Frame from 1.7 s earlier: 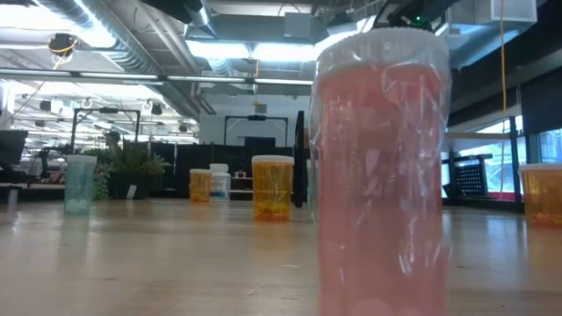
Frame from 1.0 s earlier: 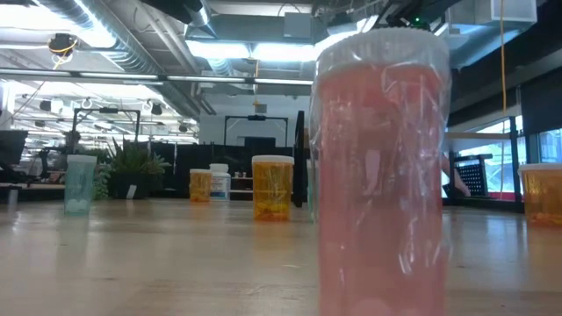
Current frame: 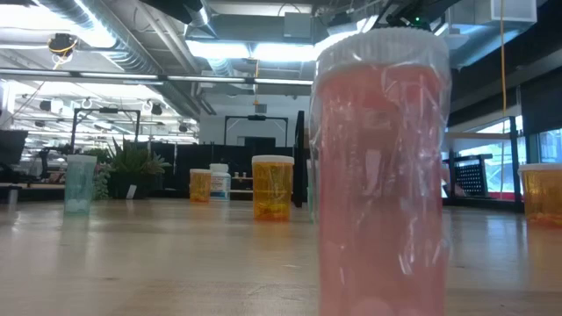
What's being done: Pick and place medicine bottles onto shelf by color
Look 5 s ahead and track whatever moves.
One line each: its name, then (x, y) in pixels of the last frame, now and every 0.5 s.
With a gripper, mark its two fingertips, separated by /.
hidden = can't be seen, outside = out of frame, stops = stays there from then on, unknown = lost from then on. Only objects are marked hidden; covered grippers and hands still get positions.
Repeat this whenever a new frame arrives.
robot's left gripper: (191, 23)/(200, 12) (191, 23)/(200, 12) (191, 23)/(200, 12) (191, 23)/(200, 12) (191, 23)/(200, 12) (191, 23)/(200, 12) (191, 23)/(200, 12) (191, 23)/(200, 12) (186, 14)/(192, 0) (181, 8)/outside (181, 8)/outside
robot's right gripper: (378, 113)/(376, 114) (381, 99)/(379, 100) (386, 80)/(383, 81) (392, 91)/(391, 92) (386, 115)/(386, 115) (386, 116)/(386, 116) (385, 115)/(385, 115) (388, 85)/(388, 85) (425, 41)/(424, 42) (469, 8)/(468, 8) (481, 6)/(473, 12)

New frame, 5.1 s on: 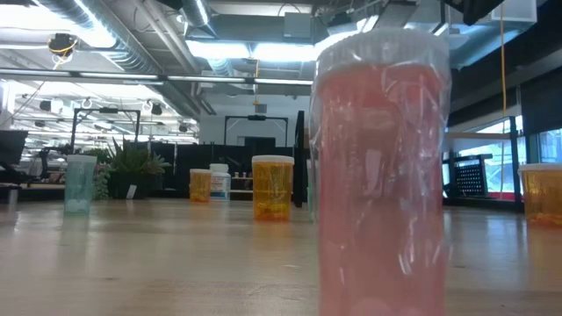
robot's right gripper: (481, 3)/(470, 12) outside/(460, 15) (506, 31)/(476, 43) (543, 51)/(512, 61) outside/(545, 103) outside/(558, 139) outside/(553, 139) outside/(553, 139) outside/(548, 138) outside/(540, 137) outside/(542, 137)

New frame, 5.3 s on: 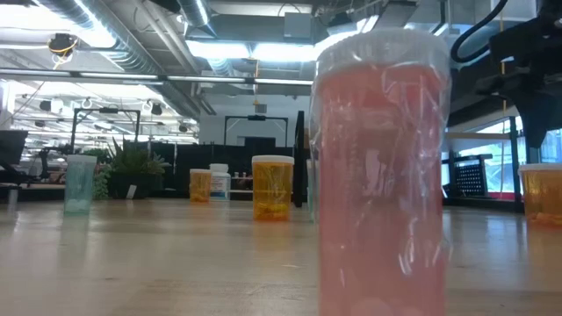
robot's right gripper: outside/(542, 137) outside/(541, 137) outside/(543, 139) outside/(543, 155) outside/(546, 155) outside/(539, 156) outside/(544, 163) outside/(540, 156) outside/(550, 171) outside/(553, 175) outside/(555, 180)

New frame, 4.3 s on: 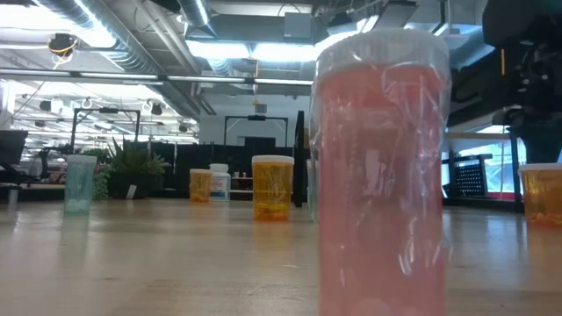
small pink pill bottle: hidden hidden hidden (545, 161) (499, 96) hidden hidden hidden hidden hidden hidden
robot's left gripper: (178, 11)/outside (178, 11)/outside (178, 11)/outside (178, 11)/outside (178, 11)/outside (182, 8)/outside (188, 23)/(196, 7) (193, 31)/(203, 19) stops
robot's right gripper: outside/(550, 171) outside/(555, 180) outside/(554, 180) (560, 145)/(545, 146) (495, 68)/(492, 73) (450, 46)/(455, 50) (414, 66)/(420, 68) (421, 95)/(427, 95) (414, 109)/(420, 108) (430, 110)/(437, 108) (431, 110)/(439, 108)

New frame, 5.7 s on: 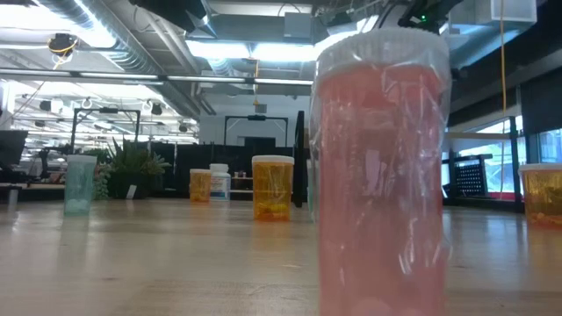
robot's right gripper: (432, 110)/(439, 109) (426, 111)/(435, 110) (423, 111)/(432, 110) (426, 111)/(435, 110) (429, 121)/(438, 120) (425, 121)/(434, 120) (424, 121)/(434, 121) (420, 121)/(434, 121) (416, 109)/(429, 109) (386, 80)/(396, 85) (347, 67)/(350, 71)

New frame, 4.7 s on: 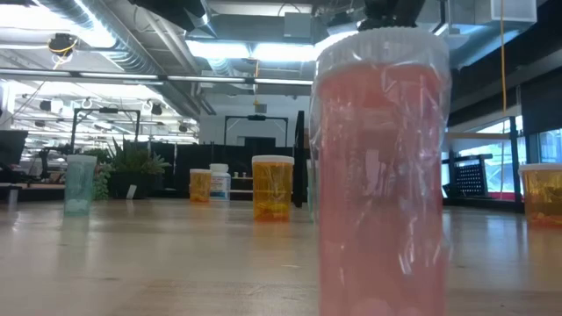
robot's left gripper: (193, 31)/(203, 18) (193, 31)/(203, 18) (193, 31)/(203, 18) (193, 31)/(203, 18) (193, 31)/(202, 18) (193, 31)/(202, 18) (193, 31)/(203, 18) (193, 31)/(203, 18) (192, 32)/(202, 19) (180, 25)/(186, 10) (161, 10)/outside
robot's right gripper: (366, 71)/(374, 77) (347, 82)/(347, 83) (352, 105)/(352, 105) (361, 115)/(361, 115) (369, 115)/(369, 115) (359, 114)/(359, 114) (365, 116)/(365, 116) (371, 116)/(371, 116) (361, 84)/(361, 84) (370, 4)/(370, 4) outside

